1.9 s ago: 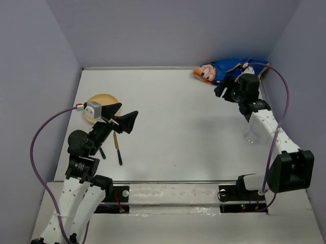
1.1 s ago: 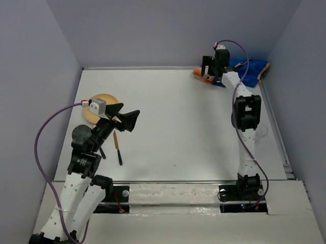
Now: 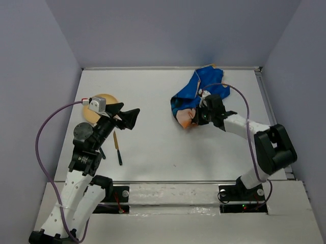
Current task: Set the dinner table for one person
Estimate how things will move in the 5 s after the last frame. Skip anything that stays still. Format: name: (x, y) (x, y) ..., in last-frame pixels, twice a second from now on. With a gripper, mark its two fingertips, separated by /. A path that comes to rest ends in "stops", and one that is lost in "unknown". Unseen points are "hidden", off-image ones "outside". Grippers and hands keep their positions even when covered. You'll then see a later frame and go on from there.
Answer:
blue Mickey placemat: (200, 96) (202, 105) (202, 105) (202, 105) (202, 105) (200, 105) (190, 107) (183, 108) (174, 122) (175, 125) (172, 126)
robot's left gripper: (124, 103)/(139, 108) (165, 115)/(180, 121) (182, 109)/(188, 114) (190, 108)/(195, 115) (193, 105)/(197, 110) (183, 98)/(183, 98) (159, 95)/(159, 95) (151, 99)/(151, 99) (137, 105)/(137, 105) (130, 112)/(130, 112) (126, 116)/(126, 116)
robot's right gripper: (193, 120)/(193, 120) (205, 124)/(212, 125) (217, 124)/(217, 124) (214, 127)/(214, 127) (212, 129)/(212, 129) (208, 130)/(214, 131) (203, 127)/(213, 130) (210, 110)/(210, 110) (187, 118)/(200, 117) (205, 134)/(216, 135) (207, 133)/(209, 133)

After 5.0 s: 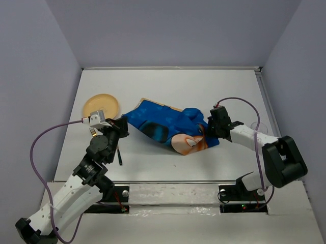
blue Mickey placemat: (172, 126) (166, 124) (166, 124) (166, 124) (165, 125) (175, 109) (173, 104) (177, 77) (179, 78) (177, 104) (176, 109)
robot's left gripper: (126, 116)/(126, 116) (128, 117)/(128, 117) (128, 118)/(128, 118) (129, 118)/(129, 118) (128, 117)/(128, 117) (109, 98)/(109, 98) (117, 82)/(117, 82) (113, 45)/(113, 45) (121, 91)/(121, 91) (127, 119)/(127, 119) (124, 125)/(124, 125)
robot's right gripper: (206, 133)/(208, 134) (195, 110)/(206, 112) (210, 133)/(218, 136) (204, 128)/(209, 131) (209, 128)/(209, 128) (239, 93)/(239, 93) (233, 82)/(233, 82) (248, 44)/(248, 44) (231, 92)/(231, 92) (227, 116)/(227, 116) (227, 130)/(227, 130)

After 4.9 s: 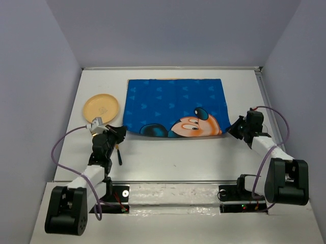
blue Mickey placemat: (176, 108) (176, 112) (176, 114) stops
yellow plate: (101, 109) (101, 109) (101, 109) (101, 109) (101, 109) (101, 109) (101, 109) (101, 108) (101, 106) (108, 99) (150, 95)
robot's left gripper: (125, 126)/(125, 126) (123, 128)/(123, 128) (121, 133)/(125, 130) (110, 120)/(121, 113) (94, 99)/(111, 96) (100, 107)/(118, 105) (98, 108)/(117, 107) (98, 109)/(116, 110) stops
robot's right gripper: (226, 129)/(226, 129) (228, 134)/(228, 134) (227, 135)/(228, 136) (225, 120)/(233, 126) (187, 123)/(188, 124) (135, 103)/(141, 104) (118, 104)/(124, 106) (114, 111)/(118, 113) (117, 113)/(117, 113) (117, 110)/(117, 110) (168, 98)/(168, 98)

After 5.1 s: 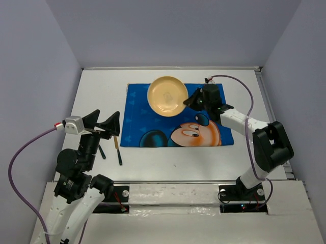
yellow plate: (168, 96) (179, 116) (178, 118) (176, 114) stops
clear drinking glass: hidden hidden hidden hidden (257, 133) (257, 132) (251, 126) (220, 90) (216, 88) stops
robot's left gripper: (99, 109)/(118, 111) (103, 108)/(122, 109) (107, 107)/(125, 109) (107, 107)/(126, 109) (106, 108)/(124, 110) (110, 112)/(128, 116) (108, 112)/(126, 117) (111, 111)/(129, 115) (110, 110)/(128, 113) (102, 110)/(121, 110) (74, 122)/(88, 109)
robot's right gripper: (183, 103)/(183, 103) (195, 118)/(195, 118) (194, 119)/(194, 119) (190, 116)/(194, 118) (222, 98)/(231, 102) (251, 119)/(261, 128) (255, 121)/(255, 121) (217, 85)/(217, 85) (211, 85)/(211, 85) (200, 84)/(213, 84) (135, 132)/(144, 127)

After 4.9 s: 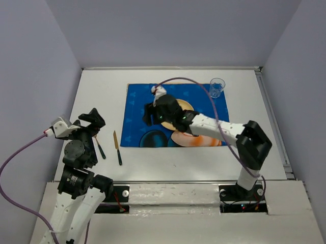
gold knife with dark handle: (118, 148) hidden (114, 149) (124, 129) (186, 114) (202, 112) (204, 113) stops
robot's left gripper: (78, 119)/(94, 108) (69, 125)/(82, 111) (68, 125)/(81, 111) (69, 123)/(83, 110) (83, 114)/(100, 106) (86, 113)/(103, 106) (86, 113)/(103, 106) (86, 113)/(104, 105) (89, 112)/(106, 105) (100, 117)/(116, 109) (102, 145)/(113, 137)
robot's right gripper: (144, 117)/(153, 113) (117, 155)/(126, 148) (120, 153)/(120, 153) (126, 139)/(126, 138) (196, 114)/(197, 114) (206, 116)/(207, 116) (205, 118)/(206, 118) (205, 119)/(207, 119) (199, 113)/(214, 114) (198, 108)/(213, 109) (198, 111)/(213, 112)

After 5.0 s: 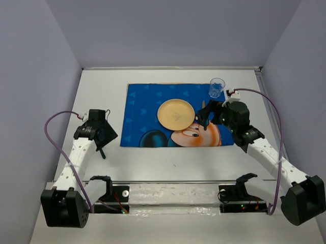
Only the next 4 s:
gold fork with dark handle: (98, 143) (98, 143) (97, 142) (108, 113) (142, 114) (145, 116) stops
robot's left gripper: (102, 145)/(113, 137) (94, 150)/(101, 143) (99, 144)/(99, 144) (110, 113)/(110, 113) (142, 115)/(142, 115) (147, 116)/(147, 116) (148, 117)/(148, 117) (137, 112)/(153, 111) (122, 100)/(140, 98)
robot's right gripper: (198, 111)/(213, 112) (200, 109)/(214, 110) (200, 109)/(214, 110) (200, 109)/(214, 111) (202, 110)/(217, 112) (202, 111)/(217, 113) (202, 111)/(217, 114) (204, 110)/(219, 113) (208, 107)/(223, 110)

